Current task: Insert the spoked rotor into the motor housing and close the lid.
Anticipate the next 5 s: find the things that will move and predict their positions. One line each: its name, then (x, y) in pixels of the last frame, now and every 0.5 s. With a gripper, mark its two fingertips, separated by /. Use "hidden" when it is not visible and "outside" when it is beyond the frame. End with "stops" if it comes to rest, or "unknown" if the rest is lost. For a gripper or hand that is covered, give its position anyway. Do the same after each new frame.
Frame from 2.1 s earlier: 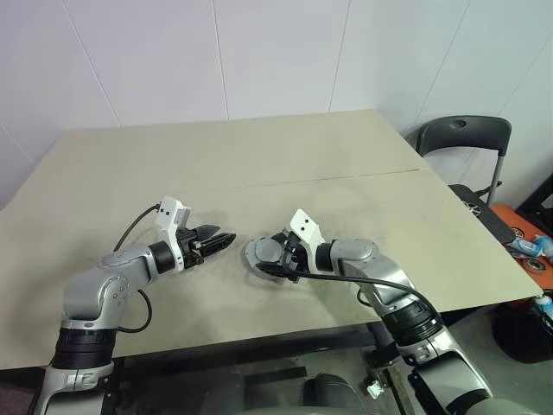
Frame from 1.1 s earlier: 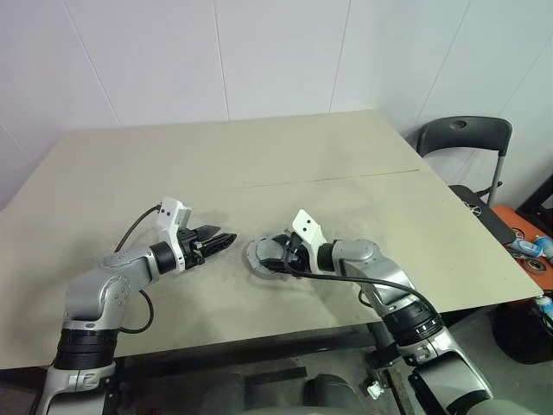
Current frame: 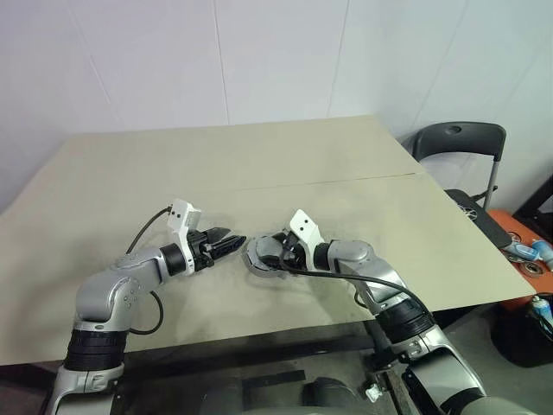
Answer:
round gray motor lid: (269, 253) (264, 254) (264, 254) (264, 254) (261, 254) (258, 254) (256, 253) (263, 255) stops
right gripper: (259, 259)/(271, 237) (255, 263)/(267, 239) (254, 262)/(267, 239) (254, 260)/(268, 239) (250, 261)/(265, 240) (247, 260)/(263, 239) (244, 259)/(260, 239) (252, 261)/(266, 240) stops

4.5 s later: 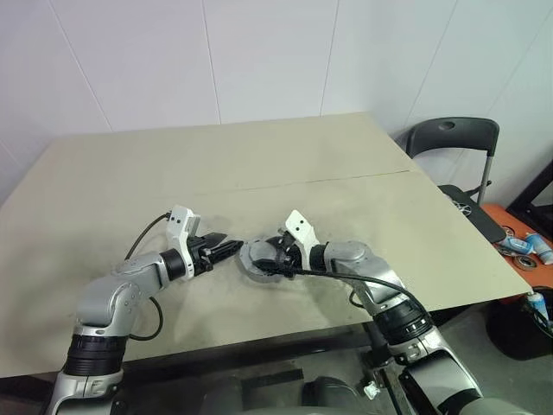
left gripper: (244, 242)/(228, 235) (244, 242)/(227, 234) (244, 241)/(228, 234) (244, 240)/(228, 233) (245, 239)/(230, 233) (245, 237)/(230, 231) (246, 238)/(231, 232) (249, 237)/(233, 231) (258, 238)/(245, 232) (263, 243)/(253, 240) (263, 242)/(254, 240)

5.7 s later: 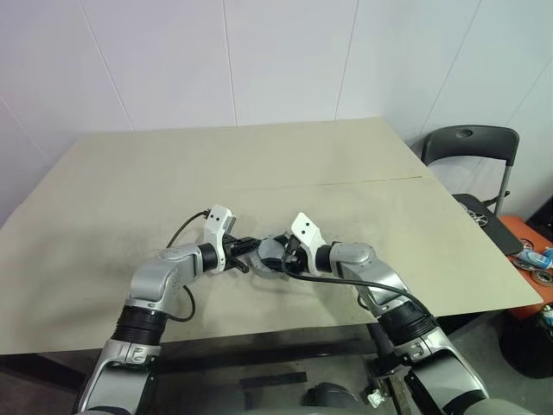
round gray motor housing: (270, 259) (274, 258) (278, 258) (277, 257) (272, 256) (270, 256) (267, 255) (264, 254) stops
left gripper: (262, 240)/(254, 239) (266, 240)/(258, 239) (272, 241)/(263, 239) (273, 235)/(263, 234) (263, 221)/(256, 221) (256, 213)/(251, 215) (255, 214)/(250, 217) (253, 215)/(248, 218) (252, 216)/(247, 219) stops
right gripper: (261, 261)/(273, 238) (264, 261)/(279, 237) (278, 249)/(297, 228) (294, 237)/(313, 222) (285, 255)/(302, 235) (273, 266)/(288, 240) (267, 263)/(282, 239) (264, 261)/(278, 238) (261, 258)/(276, 237) (255, 255)/(271, 236) (252, 254)/(268, 235)

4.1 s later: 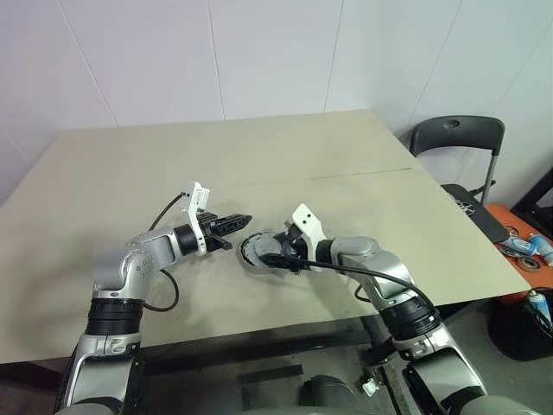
right gripper: (258, 257)/(273, 236) (255, 255)/(270, 236) (251, 253)/(267, 235) (248, 254)/(265, 236) (251, 258)/(266, 237) (250, 258)/(265, 236) (248, 257)/(263, 236) (249, 254)/(264, 235) (250, 252)/(266, 233) (247, 250)/(264, 233) (244, 250)/(261, 233)

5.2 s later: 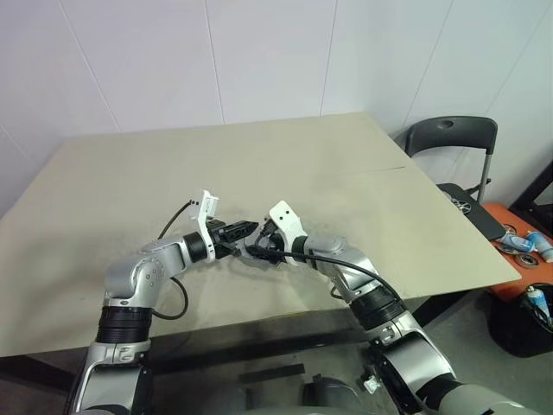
round gray motor lid: (258, 245) (258, 245) (258, 245) (260, 245) (262, 245) (264, 245) (264, 242) (262, 243) (258, 243) (248, 244) (241, 244)
round gray motor housing: (257, 248) (258, 248) (258, 248) (260, 248) (262, 248) (264, 248) (264, 247) (262, 246) (258, 247) (248, 247) (241, 247)
left gripper: (259, 224)/(253, 226) (259, 224)/(253, 226) (258, 224)/(252, 226) (263, 231)/(256, 232) (269, 239)/(261, 239) (272, 237)/(264, 236) (275, 235)/(266, 233) (270, 233)/(262, 232) (261, 233)/(251, 230) (256, 233)/(245, 232) (241, 230)/(233, 229)
right gripper: (245, 248)/(262, 232) (247, 249)/(262, 231) (248, 250)/(263, 230) (250, 252)/(265, 231) (252, 253)/(266, 232) (262, 250)/(277, 230) (280, 246)/(298, 227) (285, 259)/(298, 253) (266, 250)/(273, 255) (249, 248)/(255, 251) (241, 244)/(248, 248)

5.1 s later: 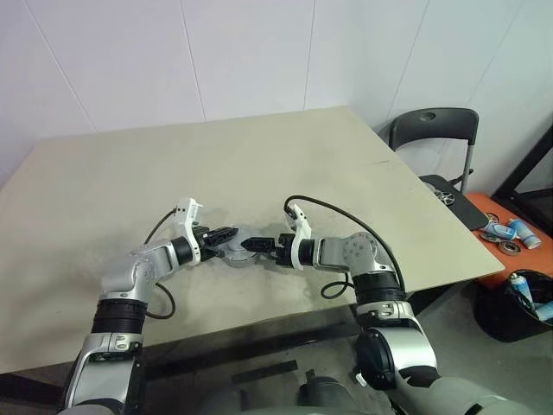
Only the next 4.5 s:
round gray motor lid: (240, 244) (239, 241) (237, 238) (237, 236) (237, 234) (235, 223) (233, 205) (232, 191) stops
round gray motor housing: (240, 247) (239, 245) (237, 241) (237, 239) (237, 239) (235, 228) (233, 210) (232, 196) stops
left gripper: (239, 229)/(231, 229) (235, 227)/(227, 228) (234, 226)/(228, 228) (233, 225)/(228, 227) (233, 226)/(228, 228) (208, 181)/(203, 187) (193, 169)/(190, 179) (198, 194)/(195, 206) (207, 195)/(204, 207) (216, 195)/(213, 209)
right gripper: (240, 244)/(247, 248) (239, 237)/(248, 243) (243, 232)/(250, 239) (245, 230)/(250, 237) (246, 228)/(251, 235) (248, 219)/(252, 227) (249, 202)/(254, 212) (249, 189)/(254, 200) stops

